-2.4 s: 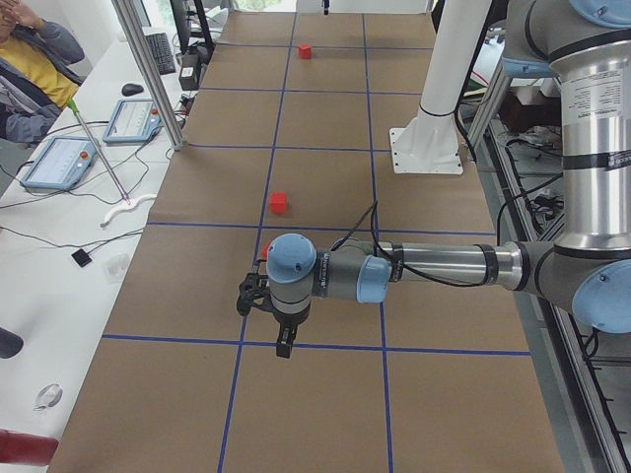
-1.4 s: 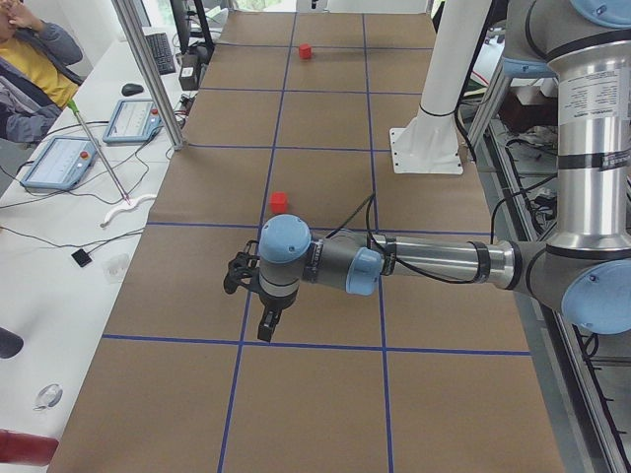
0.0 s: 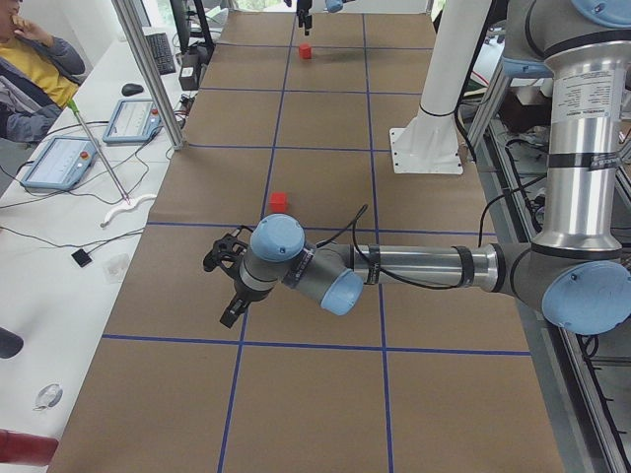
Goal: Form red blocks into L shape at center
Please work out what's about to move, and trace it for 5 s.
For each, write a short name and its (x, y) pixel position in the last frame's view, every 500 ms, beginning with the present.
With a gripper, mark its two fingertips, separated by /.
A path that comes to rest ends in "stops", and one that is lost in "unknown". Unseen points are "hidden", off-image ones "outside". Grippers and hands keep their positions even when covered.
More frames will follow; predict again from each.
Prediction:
red block: (305, 51) (305, 51) (303, 51) (300, 51) (299, 55) (299, 77) (307, 103) (318, 130) (323, 140) (326, 142) (328, 144)
robot's right gripper: (306, 38)/(300, 31) (305, 48)/(300, 40) (303, 55)/(298, 47) (301, 55)/(298, 50) (294, 51)/(292, 47) (293, 74)/(293, 69) (305, 111)/(307, 104) (314, 138)/(316, 130) (321, 145)/(322, 137) (323, 147)/(325, 138) (323, 147)/(325, 133)

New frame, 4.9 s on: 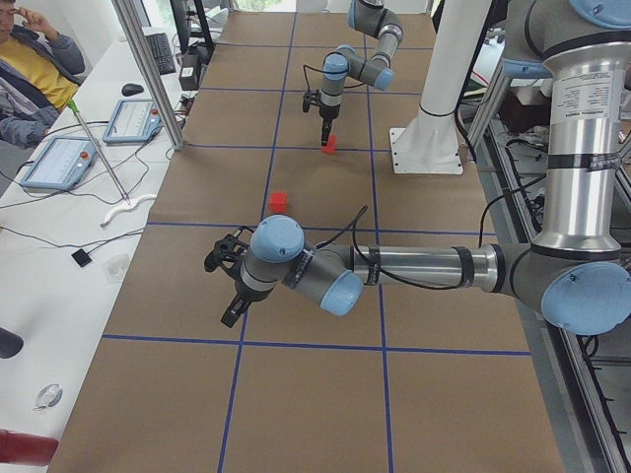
red block: (278, 202) (278, 202) (278, 202) (278, 202) (278, 202) (278, 202) (278, 202) (278, 200) (276, 189) (275, 178) (285, 154)
robot's left gripper: (231, 319)/(253, 291) (229, 302)/(252, 276) (237, 250)/(254, 226) (261, 214)/(271, 193) (267, 209)/(276, 190) (271, 210)/(278, 191) (276, 209)/(281, 190) (279, 208)/(283, 193) (280, 206)/(282, 195) (277, 182)/(280, 172) (287, 158)/(289, 149)
robot's right gripper: (323, 147)/(325, 134) (306, 131)/(310, 118) (283, 82)/(285, 71) (285, 45)/(283, 35) (292, 34)/(289, 24) stops

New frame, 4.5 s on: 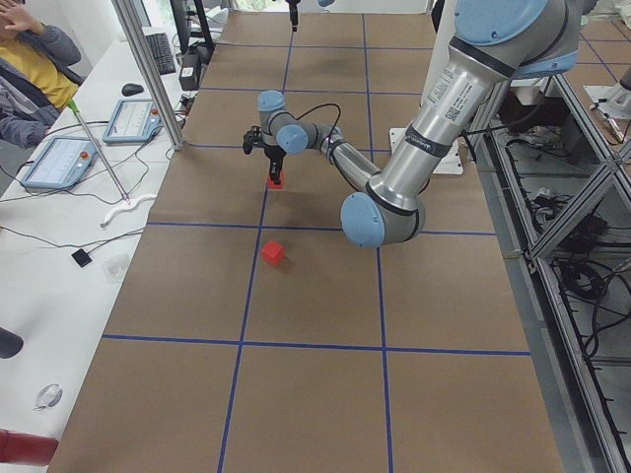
red block: (275, 179) (284, 155) (295, 146) (304, 141) (307, 142) (309, 143) stops
robot's left gripper: (277, 183)/(280, 173) (287, 159)/(289, 150) (299, 145)/(300, 137) (306, 144)/(308, 136) (308, 145)/(310, 137) (310, 145)/(313, 137) (311, 144)/(314, 136) stops

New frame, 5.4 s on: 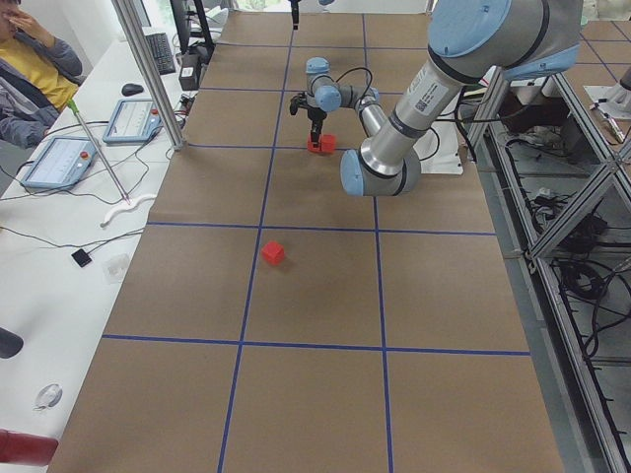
red block: (273, 253) (273, 253) (273, 253) (273, 253) (273, 253) (273, 253) (274, 253) (276, 250) (278, 245) (274, 217) (270, 190)
robot's left gripper: (315, 147)/(318, 138) (315, 146)/(319, 132) (304, 155)/(311, 140) (277, 207)/(293, 192) (263, 247)/(282, 233) (262, 256)/(280, 238) (266, 258)/(283, 239) (268, 261)/(284, 243) (275, 254)/(284, 243) (264, 220)/(275, 210) (262, 187)/(274, 179)

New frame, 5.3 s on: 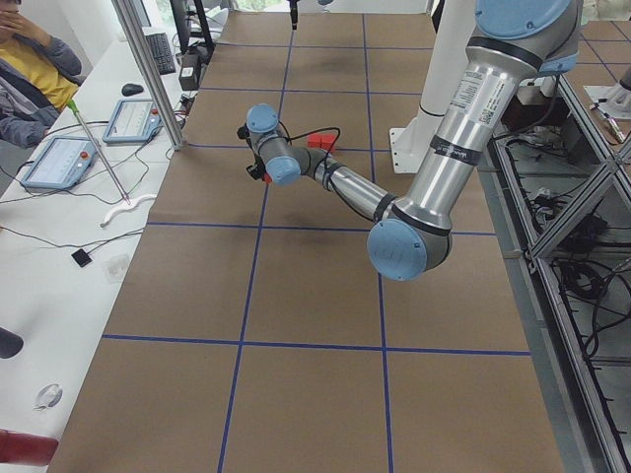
red block: (268, 173) (282, 163) (296, 152) (304, 147) (307, 148) (311, 150) stops
robot's left gripper: (263, 179)/(276, 172) (276, 170)/(290, 166) (291, 158)/(304, 155) (295, 148)/(308, 148) (301, 150)/(313, 151) (305, 153)/(318, 153) stops

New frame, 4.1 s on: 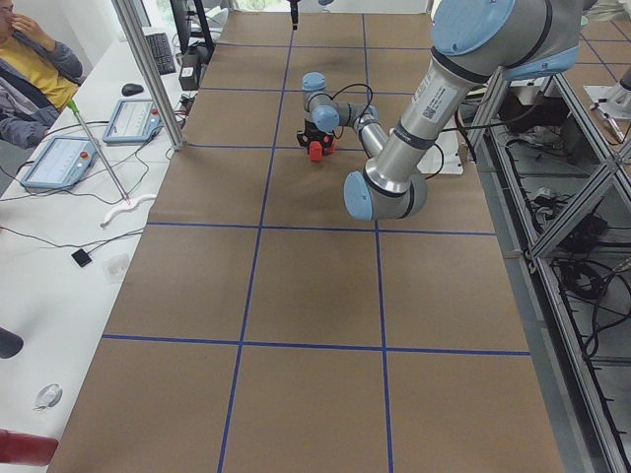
robot's left gripper: (310, 154)/(322, 154) (309, 154)/(321, 155) (308, 154)/(320, 155) (308, 154)/(320, 155) (310, 153)/(322, 154) (305, 151)/(322, 152) (302, 148)/(323, 151) (302, 146)/(324, 149) (277, 165)/(301, 167) (229, 265)/(258, 256) (252, 351)/(271, 318)

